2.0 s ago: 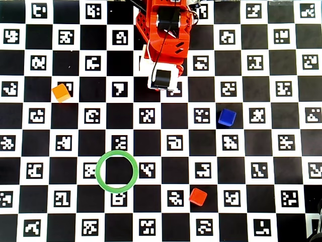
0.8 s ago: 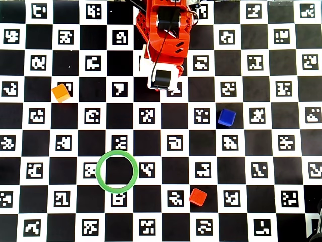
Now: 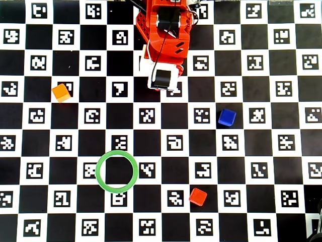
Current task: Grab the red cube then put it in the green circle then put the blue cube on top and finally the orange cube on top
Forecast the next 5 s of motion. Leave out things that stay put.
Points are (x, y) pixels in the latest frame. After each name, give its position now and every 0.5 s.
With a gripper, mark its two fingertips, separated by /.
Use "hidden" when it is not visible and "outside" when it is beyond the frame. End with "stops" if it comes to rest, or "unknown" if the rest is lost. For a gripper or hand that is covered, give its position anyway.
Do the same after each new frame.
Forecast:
red robot gripper: (157, 90)/(158, 88) (157, 90)/(158, 88) (161, 89)/(162, 86) (173, 85)/(174, 82) (187, 108)/(189, 100) (199, 149)/(201, 134) (211, 191)/(213, 168) (207, 207)/(211, 180) (189, 216)/(200, 188) stops

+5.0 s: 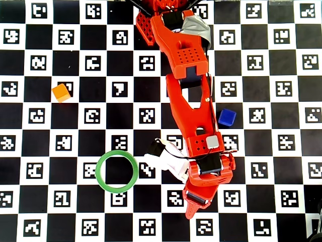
red cube: hidden hidden hidden hidden (198, 180) (174, 159) (153, 144) (138, 144) hidden hidden hidden
red robot gripper: (189, 218)/(200, 190) (193, 213)/(200, 190) (196, 211)/(201, 190) (199, 207)/(202, 190) (201, 194)/(202, 178) (181, 169)/(178, 153) (159, 154)/(156, 137) (144, 154)/(142, 138) (133, 162)/(131, 146) (123, 173)/(123, 157) (116, 181)/(117, 165)

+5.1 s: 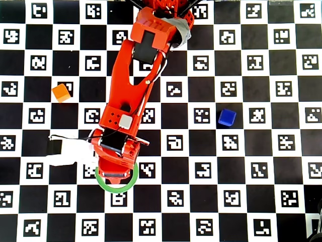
red robot gripper: (115, 182)/(117, 166) (115, 184)/(117, 166) (117, 188)/(120, 167) (119, 186)/(121, 165) (120, 183)/(122, 164) (121, 184)/(122, 163) (121, 189)/(122, 162) (120, 189)/(121, 162) (118, 186)/(121, 157) (125, 170)/(130, 141) (163, 147)/(167, 118)

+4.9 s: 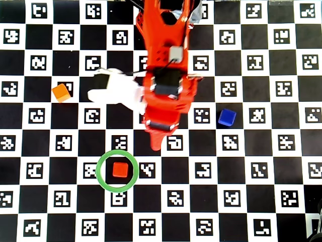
red robot gripper: (155, 150)/(160, 122) (191, 134)/(194, 106) (213, 126)/(216, 99) (225, 128)/(227, 102) (223, 134)/(228, 107) (227, 135)/(233, 108) (221, 139)/(229, 111) (222, 132)/(229, 111) (217, 130)/(224, 113) (207, 129)/(213, 114) (176, 127)/(181, 112)

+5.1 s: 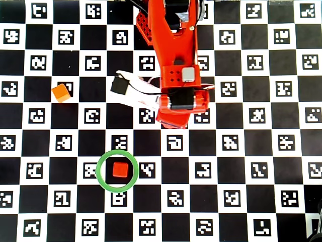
red robot gripper: (170, 127)/(174, 111) (161, 128)/(164, 112) (157, 137)/(159, 121) (144, 155)/(145, 138) (131, 170)/(132, 153) (123, 176)/(124, 159) (117, 179)/(118, 162) (114, 181)/(117, 163) stops

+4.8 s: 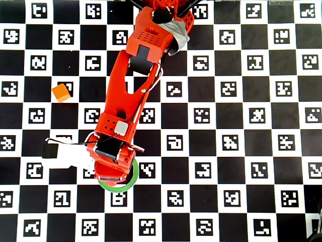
red robot gripper: (112, 183)/(116, 162) (113, 181)/(116, 162) (112, 187)/(116, 162) (110, 188)/(115, 158) (99, 172)/(106, 143) (88, 156)/(98, 129) (55, 128)/(71, 105) (33, 108)/(54, 89) (32, 102)/(55, 86) (40, 101)/(64, 87) (40, 103)/(65, 89)

